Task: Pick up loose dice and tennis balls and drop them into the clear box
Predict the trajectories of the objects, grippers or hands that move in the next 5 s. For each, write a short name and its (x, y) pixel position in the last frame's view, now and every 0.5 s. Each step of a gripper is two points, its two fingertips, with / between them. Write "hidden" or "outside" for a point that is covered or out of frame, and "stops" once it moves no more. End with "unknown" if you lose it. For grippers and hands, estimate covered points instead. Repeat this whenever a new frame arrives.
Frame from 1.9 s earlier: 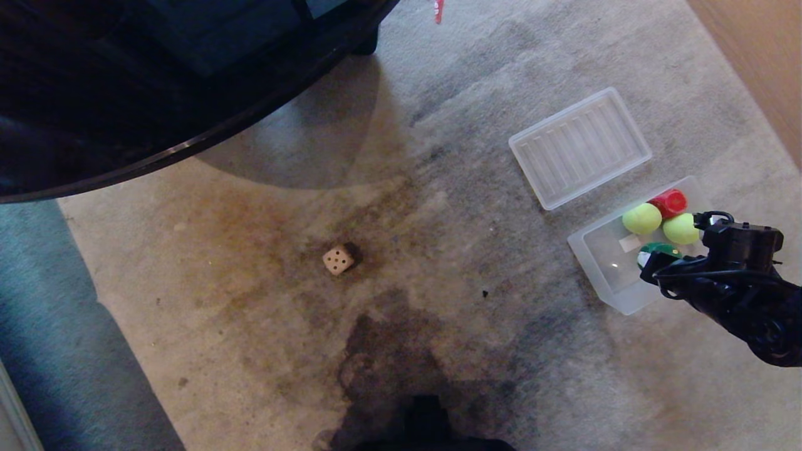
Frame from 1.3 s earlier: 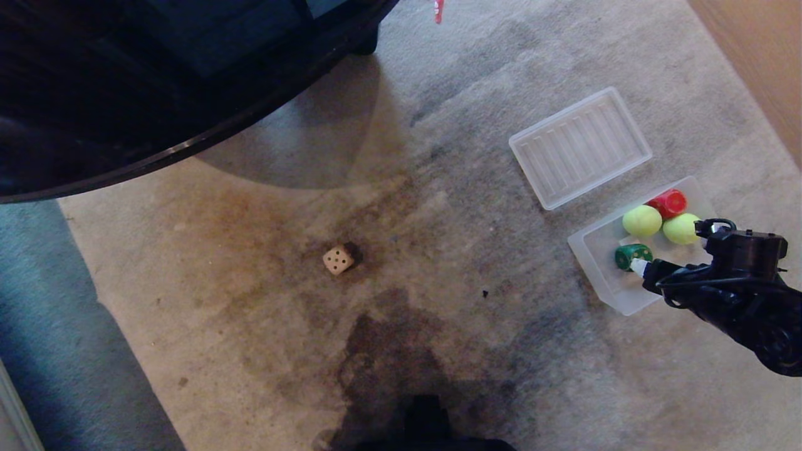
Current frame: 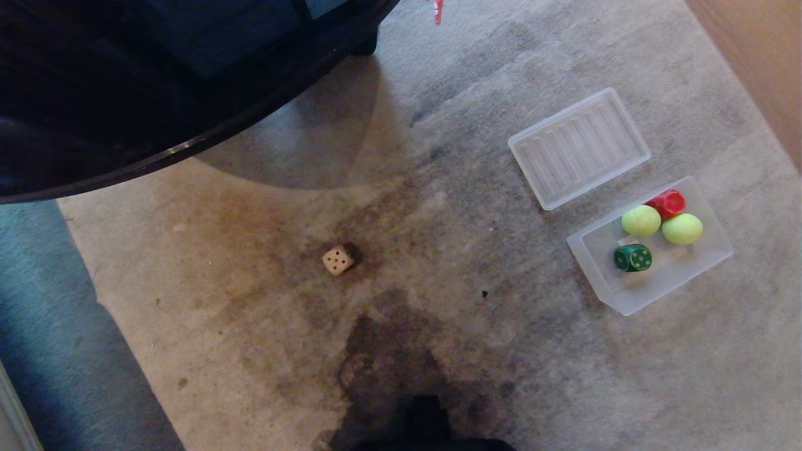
green die: (633, 258) (633, 258) (633, 257) (639, 248) (649, 234) (659, 220) (665, 213) (665, 218) (665, 227) (704, 263) (748, 309)
wooden die with black pips: (337, 259) (337, 259) (338, 258) (343, 251) (354, 237) (365, 223) (373, 216) (373, 221) (371, 231) (416, 229) (471, 231)

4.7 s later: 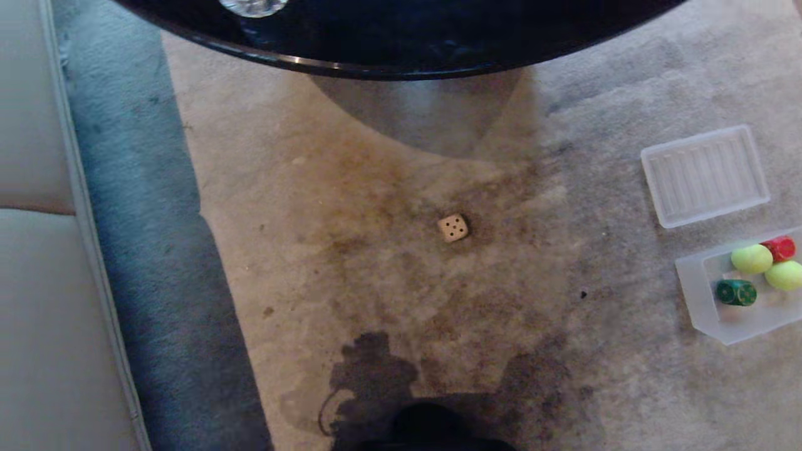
green die: (736, 292) (759, 325) (773, 345) (773, 345) (771, 344) (751, 341) (749, 341) (749, 341) (749, 341) (749, 341) (749, 331)
wooden die with black pips: (452, 228) (487, 233) (508, 236) (508, 236) (505, 235) (482, 234) (481, 233) (481, 233) (481, 233) (481, 233) (480, 223)

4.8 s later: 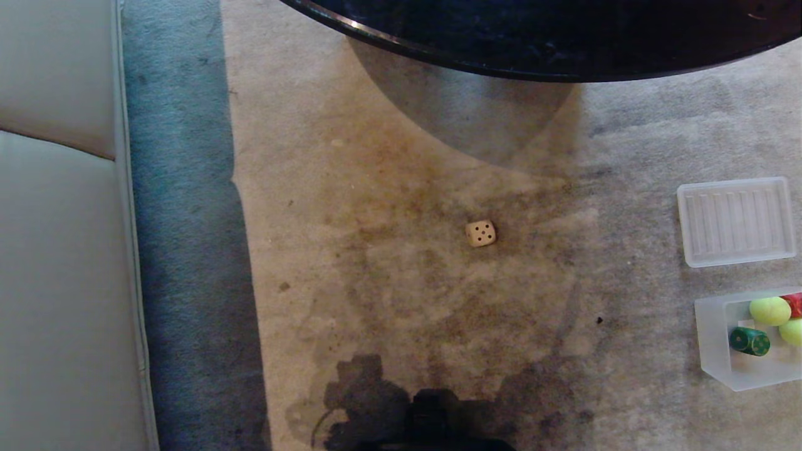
green die: (749, 341) (749, 324) (749, 324) (749, 324) (749, 324) (749, 324) hidden hidden hidden (749, 324) (749, 324)
wooden die with black pips: (481, 233) (480, 217) stops
robot's right gripper: outside outside outside outside outside (700, 322)/(702, 321) (572, 277)/(573, 277) (522, 266)/(526, 265) (499, 261)/(530, 249) (495, 267)/(536, 249) (479, 258)/(522, 240)

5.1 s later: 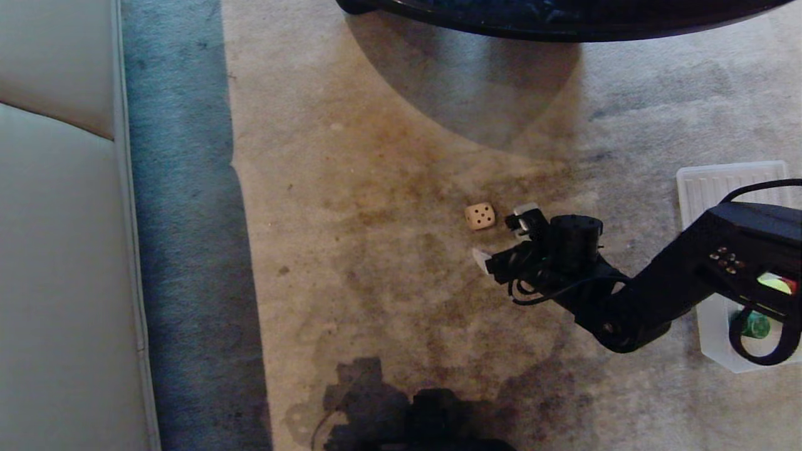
wooden die with black pips: (480, 217) (480, 217) (480, 217) (477, 218) (490, 226) (528, 238) (600, 270) (647, 296) hidden hidden hidden
robot's right gripper: (475, 253)/(518, 235) (460, 232)/(503, 214) (453, 222)/(496, 206) (458, 221)/(486, 209) (469, 223)/(490, 214) (514, 236)/(538, 226) (577, 269)/(606, 259) (691, 336)/(730, 328) outside outside outside

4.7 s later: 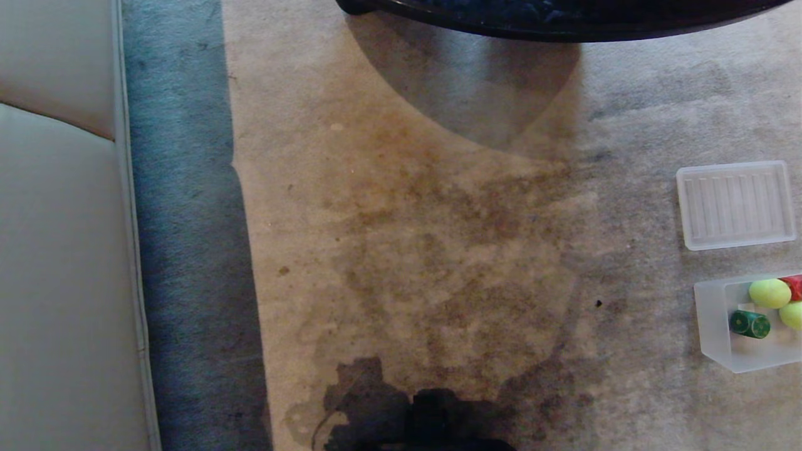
green die: (749, 324) (749, 324) (749, 324) (749, 324) (749, 324) (749, 324) (726, 308) (641, 254) (556, 201) (497, 165) (495, 164)

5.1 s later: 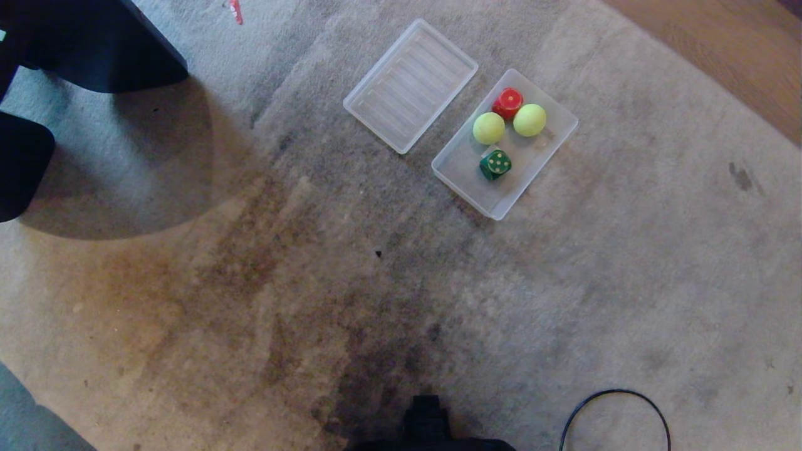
green die: (495, 164) (496, 189) (497, 205) (498, 205) (504, 195) (508, 187) (513, 179) stops
wooden die with black pips: hidden hidden hidden hidden hidden hidden hidden hidden hidden (728, 297) (651, 257)
robot's right gripper: outside outside outside outside outside outside outside outside (792, 345)/outside (680, 266)/(714, 271) (603, 226)/(631, 230)

